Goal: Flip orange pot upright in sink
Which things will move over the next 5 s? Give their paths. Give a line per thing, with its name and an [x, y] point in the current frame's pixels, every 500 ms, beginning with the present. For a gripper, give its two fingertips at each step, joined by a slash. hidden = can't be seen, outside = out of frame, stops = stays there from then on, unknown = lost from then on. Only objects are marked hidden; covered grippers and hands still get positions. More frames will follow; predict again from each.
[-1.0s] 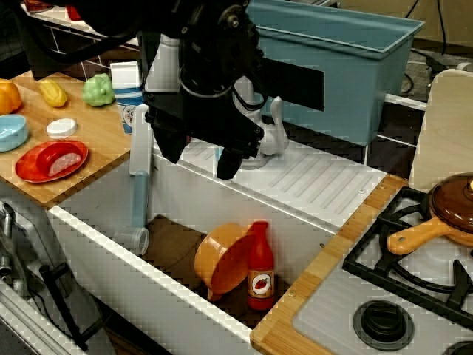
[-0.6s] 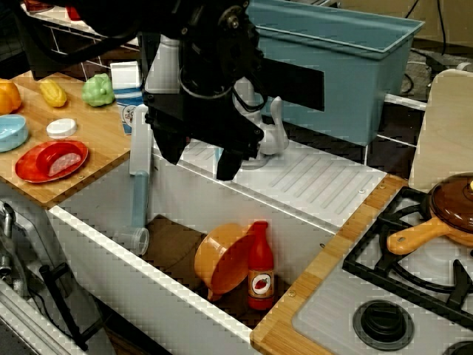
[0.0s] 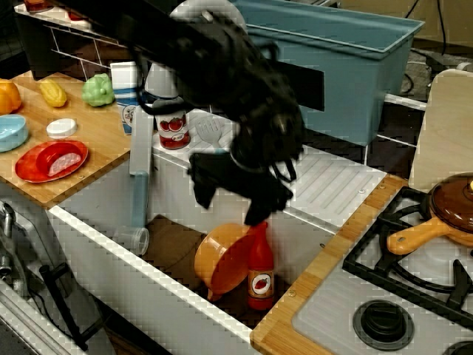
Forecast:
orange pot: [224, 260] [224, 260] [224, 260] [224, 260] [224, 260] [224, 261] [224, 265] [225, 267] [227, 268] [217, 268] [198, 266]
red ketchup bottle: [260, 268] [260, 268] [260, 268] [260, 268] [260, 268] [260, 268] [259, 267] [261, 267] [274, 269] [273, 275] [263, 284]
black robot gripper: [204, 206]/[251, 225] [206, 218]/[247, 237] [199, 226]/[238, 245] [197, 233]/[237, 252] [197, 236]/[237, 254] [200, 239]/[236, 255] [203, 245]/[233, 257] [204, 249]/[227, 259] [195, 249]/[211, 257] [186, 243]/[200, 252] [177, 235]/[192, 244]

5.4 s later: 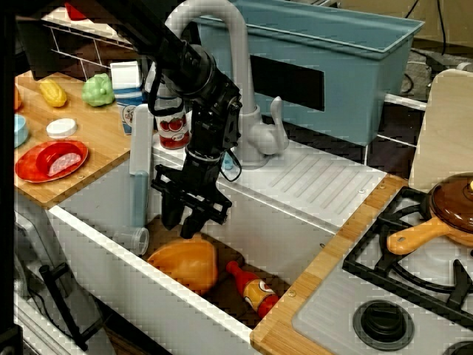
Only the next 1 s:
black robot gripper: [169, 228]/[186, 237] [164, 225]/[191, 241] [160, 224]/[194, 243]

